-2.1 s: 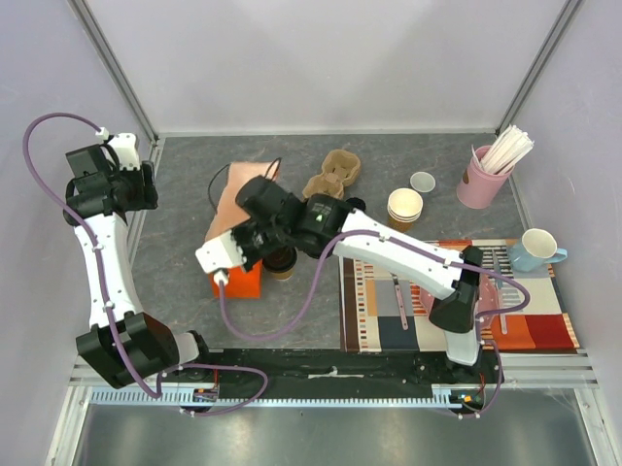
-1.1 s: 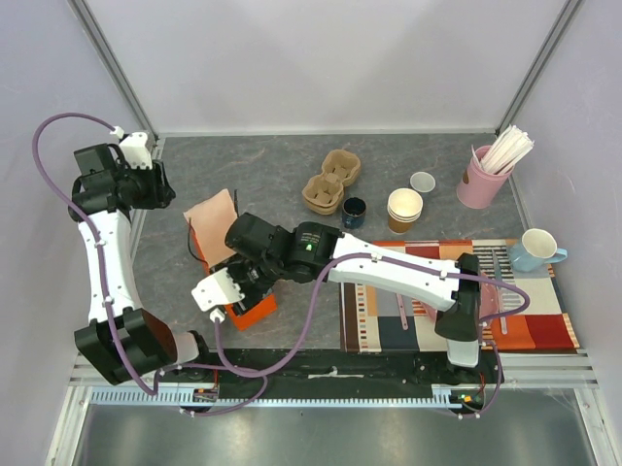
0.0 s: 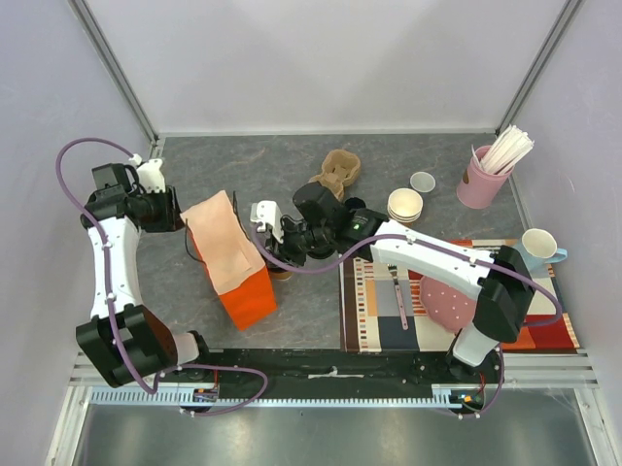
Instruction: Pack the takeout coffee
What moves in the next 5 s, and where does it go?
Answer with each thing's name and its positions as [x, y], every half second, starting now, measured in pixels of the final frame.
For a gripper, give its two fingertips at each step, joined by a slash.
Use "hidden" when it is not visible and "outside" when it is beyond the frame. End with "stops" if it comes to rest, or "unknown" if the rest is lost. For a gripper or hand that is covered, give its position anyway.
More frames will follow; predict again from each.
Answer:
cardboard cup carrier: [331, 179] [331, 179] [331, 179] [331, 179] [331, 179] [331, 179] [331, 179] [331, 179] [331, 178] [330, 169] [305, 140]
robot's left gripper: [175, 223]/[186, 223] [190, 219]/[199, 219] [183, 211]/[193, 211] [179, 211]/[190, 212] [179, 211]/[191, 211] [179, 211]/[191, 211] [179, 211]/[191, 211] [179, 211]/[191, 211] [180, 211]/[192, 211] [181, 211]/[193, 211] [186, 218]/[197, 218]
robot's right gripper: [267, 264]/[267, 257] [249, 276]/[249, 270] [288, 213]/[293, 199] [301, 182]/[310, 169] [312, 203]/[320, 190] [316, 204]/[320, 198] [315, 204]/[319, 198] [316, 205]/[318, 201] [318, 202]/[320, 200] [321, 177]/[321, 177] [315, 131]/[315, 131]

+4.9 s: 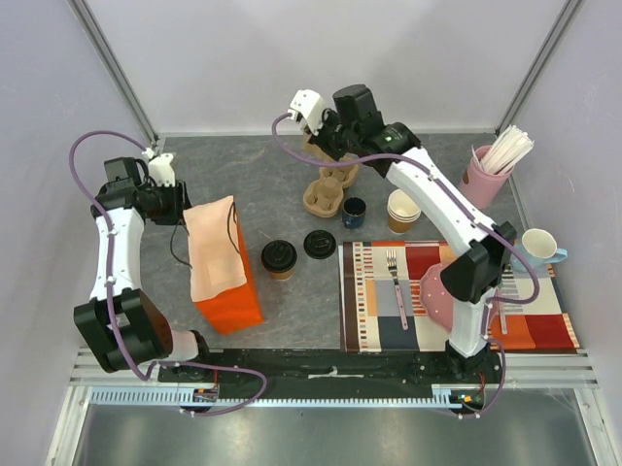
orange paper bag: [223, 266] [223, 266] [223, 266] [223, 266] [224, 265] [226, 264] [226, 263] [229, 264] [233, 264] stops
cardboard cup carrier: [325, 146] [249, 128] [217, 184] [208, 229] [217, 239] [224, 252] [224, 259] [225, 266] [228, 271] stops
robot's left gripper: [184, 216]/[196, 216] [185, 219]/[197, 219] [181, 219]/[193, 220] [180, 218]/[192, 218] [179, 217]/[192, 217] [181, 215]/[193, 216] [183, 215]/[195, 216] [179, 206]/[191, 207] [179, 170]/[200, 177] [206, 190]/[220, 202] [211, 201]/[220, 213]
robot's right gripper: [319, 141]/[319, 141] [261, 142]/[261, 142] [248, 182]/[248, 182] [244, 229]/[244, 229] [241, 237]/[241, 237] [233, 244]/[233, 244] [228, 268]/[228, 268] [228, 272]/[228, 272] [236, 281]/[236, 281] stops

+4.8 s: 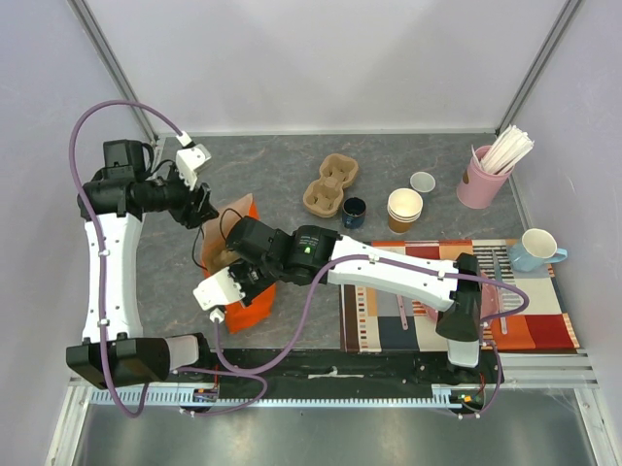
orange paper bag: [237, 263] [233, 263] [228, 264] [227, 264] [228, 263] [230, 264] [232, 263] [232, 264] [232, 265] [226, 251] [224, 255]
cardboard cup carrier: [230, 273] [228, 271] [225, 275] [222, 276] [224, 274] [228, 273] [230, 274] [231, 275] [230, 272] [224, 261] [223, 263]
robot's left gripper: [207, 198]/[219, 213] [214, 206]/[214, 206] [210, 205]/[210, 205] [214, 206]/[214, 206] [216, 206]/[216, 206] [215, 203]/[215, 203] [215, 202]/[215, 202] [208, 210]/[208, 210] [203, 205]/[203, 205] [204, 201]/[204, 201] [208, 209]/[208, 209]
robot's right gripper: [238, 279]/[238, 279] [238, 277]/[238, 277] [235, 283]/[235, 283] [227, 281]/[227, 281] [233, 286]/[233, 286] [238, 293]/[232, 283] [238, 284]/[229, 259] [228, 251]/[230, 221] [250, 258]/[254, 232] [245, 269]/[245, 241] [242, 268]/[242, 240]

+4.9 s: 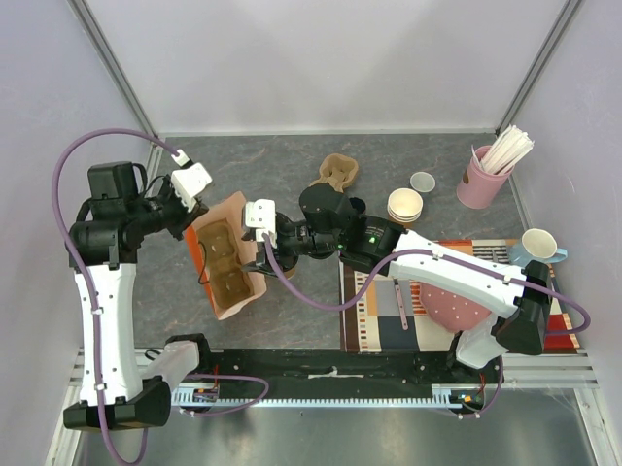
orange paper bag: [224, 255] [220, 255] [216, 254] [223, 263] [225, 259] [225, 260] [224, 260] [224, 260] [228, 265] [231, 265] [234, 265]
cardboard cup carrier: [224, 263] [220, 263] [216, 262] [221, 273] [225, 270] [225, 270] [224, 270] [224, 270] [230, 275] [236, 275] [240, 275]
coffee cup with black lid: [281, 259] [281, 259] [281, 259] [281, 259] [281, 259] [281, 259] [281, 259] [280, 258] [284, 225] [270, 168] [246, 160]
robot's left gripper: [208, 208]/[208, 208] [209, 218]/[209, 218] [207, 212]/[207, 212] [205, 202]/[205, 202] [207, 198]/[207, 198] [206, 201]/[206, 201] [206, 201]/[206, 201] [206, 201]/[206, 201] [211, 205]/[211, 205] [219, 203]/[219, 203] [229, 202]/[229, 202]
robot's right gripper: [242, 268]/[242, 239] [244, 270]/[244, 243] [246, 276]/[243, 248] [252, 250]/[255, 215] [283, 191]/[299, 178] [284, 244]/[295, 233] [283, 244]/[291, 235] [286, 242]/[286, 242] [292, 216]/[292, 216] [291, 143]/[291, 143] [250, 145]/[250, 145]

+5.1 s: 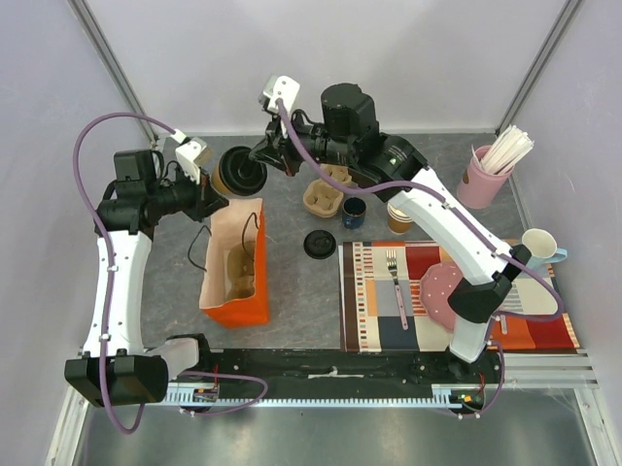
orange paper bag: [235, 265] [238, 264] [242, 262] [246, 265] [239, 266] [233, 265] [234, 263] [240, 265] [245, 270] stops
coffee cup with black lid: [239, 172] [238, 208] [243, 239] [239, 256] [231, 257] [229, 254] [236, 266] [240, 284] [243, 290] stops
robot's right gripper: [250, 154]/[250, 154] [253, 183]/[253, 183] [243, 218]/[243, 218] [236, 241]/[236, 241] [225, 243]/[225, 243] [225, 227]/[225, 227] [230, 248]/[230, 248] [237, 272]/[237, 272] [237, 281]/[237, 281] stops

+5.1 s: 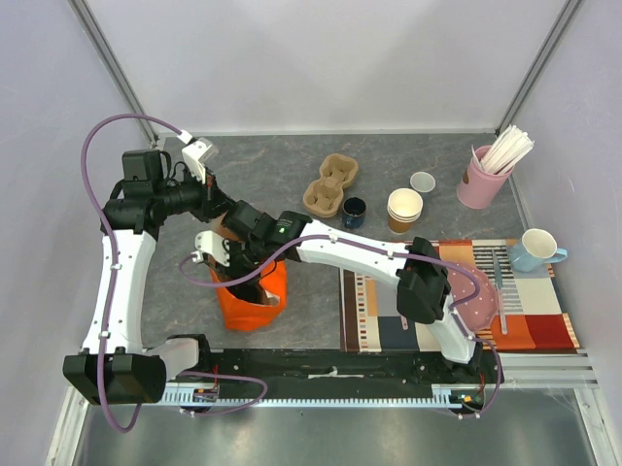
robot's right gripper: [236, 283]/[236, 283] [235, 283]/[235, 283] [235, 283]/[235, 280] [235, 288]/[235, 274] [236, 290]/[236, 267] [234, 281]/[234, 252] [233, 280]/[233, 243] [229, 269]/[231, 231] [225, 244]/[233, 204] [227, 230]/[240, 190] [243, 202]/[266, 167]

